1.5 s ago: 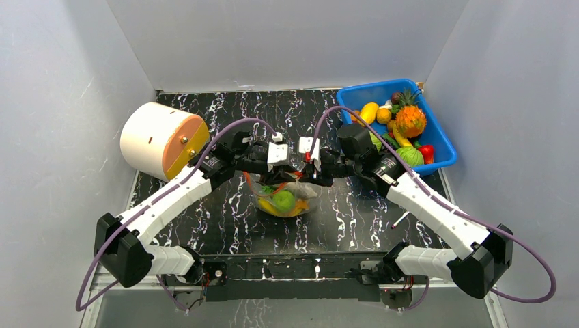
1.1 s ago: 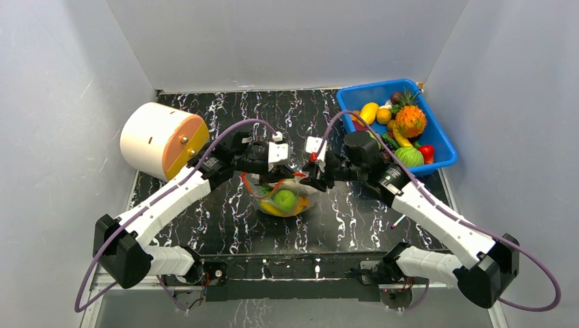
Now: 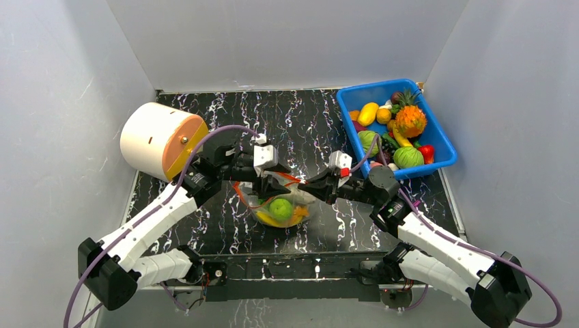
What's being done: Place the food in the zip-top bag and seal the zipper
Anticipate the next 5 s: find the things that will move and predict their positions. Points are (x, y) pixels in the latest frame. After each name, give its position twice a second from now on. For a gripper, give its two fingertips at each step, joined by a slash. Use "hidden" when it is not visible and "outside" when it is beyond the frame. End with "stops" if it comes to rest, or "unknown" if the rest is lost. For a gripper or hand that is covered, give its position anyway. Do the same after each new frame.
robot's left gripper: (291, 174)/(292, 190) (297, 177)/(297, 187) (300, 178)/(299, 188) (302, 183)/(301, 185) (300, 181)/(300, 182) (297, 181)/(297, 183) (298, 182)/(298, 184) (294, 178)/(294, 179) stops

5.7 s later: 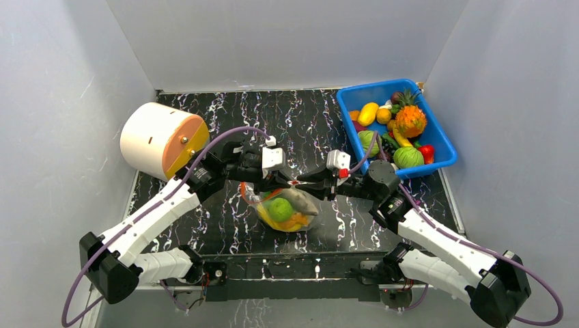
clear zip-top bag of toy food with red zipper: (282, 207) (282, 207) (283, 208) (284, 209) (284, 209) (284, 209) (285, 208) (283, 202) (282, 200) (284, 197) (291, 192)
robot's left gripper: (291, 184)/(291, 185) (292, 186)/(292, 187) (293, 186)/(293, 187) (291, 184)/(291, 186) (289, 187)/(288, 188) (289, 187)/(289, 189) (289, 188)/(289, 189) (286, 185)/(286, 186) (282, 180)/(282, 181) (278, 180)/(278, 181) (276, 178)/(276, 180)
robot's right gripper: (295, 184)/(295, 180) (293, 185)/(293, 183) (296, 186)/(296, 186) (299, 183)/(299, 183) (297, 189)/(298, 181) (292, 189)/(293, 184) (291, 186)/(291, 186) (299, 180)/(299, 180) (308, 173)/(308, 173) (318, 169)/(318, 169) (328, 162)/(328, 162)

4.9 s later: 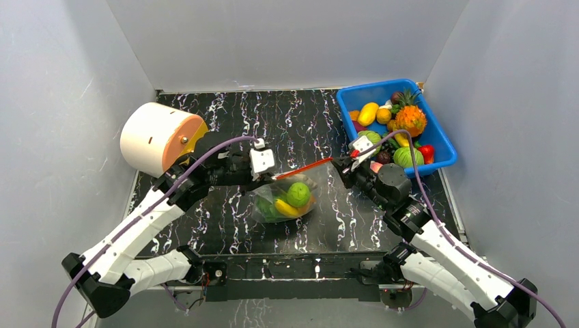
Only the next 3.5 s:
clear zip-top bag of toy food with red zipper: (288, 194) (299, 188) (302, 190) (304, 192) (296, 178) (294, 163) stops
robot's left gripper: (274, 178)/(274, 180) (265, 182)/(266, 183) (261, 186)/(261, 187) (264, 183)/(264, 184) (250, 162)/(254, 165) (240, 144)/(265, 159) (240, 151)/(266, 156) (239, 155)/(265, 160)
robot's right gripper: (332, 158)/(332, 158) (344, 148)/(344, 148) (345, 151)/(345, 151) (339, 150)/(339, 150) (323, 132)/(324, 131) (318, 129)/(337, 119) (330, 143)/(352, 137) (333, 156)/(354, 153)

